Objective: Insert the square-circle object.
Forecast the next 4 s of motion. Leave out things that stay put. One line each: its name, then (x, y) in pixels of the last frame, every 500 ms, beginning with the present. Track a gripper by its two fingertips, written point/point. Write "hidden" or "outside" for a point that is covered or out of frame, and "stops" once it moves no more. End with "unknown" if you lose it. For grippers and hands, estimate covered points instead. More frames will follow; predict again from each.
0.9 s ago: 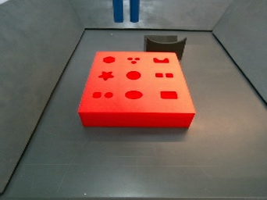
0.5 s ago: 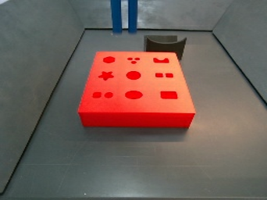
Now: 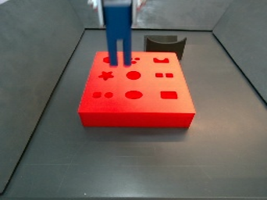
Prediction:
blue square-circle peg: (118, 32) (105, 57) (102, 62) (100, 68) (98, 73) (99, 79) (101, 85) (103, 87) (104, 88)
robot gripper: (103, 27)/(133, 26) (91, 53)/(119, 52) (88, 59)/(116, 58) (85, 64)/(113, 64) (84, 70)/(110, 70) (86, 77)/(112, 77) (88, 83)/(113, 84) (90, 85)/(114, 86) (92, 87)/(115, 87)

